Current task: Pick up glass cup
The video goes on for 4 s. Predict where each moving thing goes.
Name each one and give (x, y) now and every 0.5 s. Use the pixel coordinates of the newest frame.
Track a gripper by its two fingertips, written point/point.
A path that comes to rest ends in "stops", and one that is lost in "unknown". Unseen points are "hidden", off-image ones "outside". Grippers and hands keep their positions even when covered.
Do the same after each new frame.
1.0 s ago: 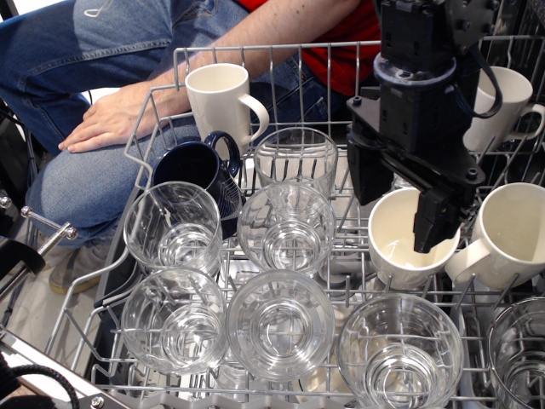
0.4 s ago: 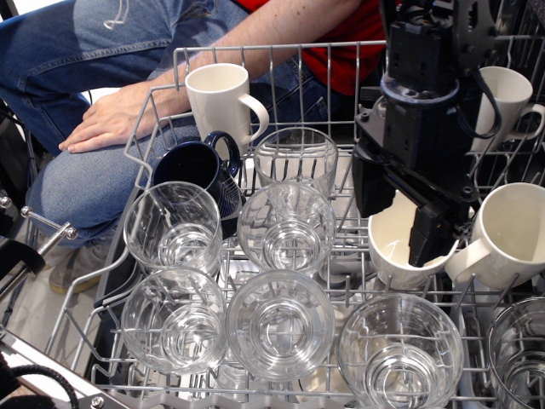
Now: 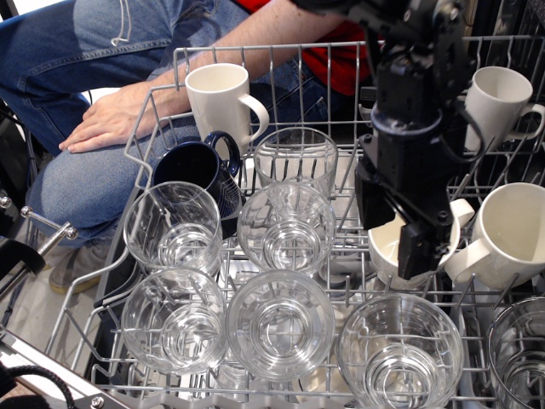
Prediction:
clear glass cup: (400, 357) (400, 357) (400, 357) (400, 357) (400, 357) (404, 358) (415, 352) (419, 332) (427, 291)
black robot gripper: (368, 228)/(404, 278) (370, 245)/(400, 293) (370, 260)/(399, 306) (364, 285)/(393, 334) (357, 315)/(386, 371) (355, 321)/(377, 360) (359, 317)/(371, 339) (365, 280)/(376, 304) (372, 231)/(382, 256)

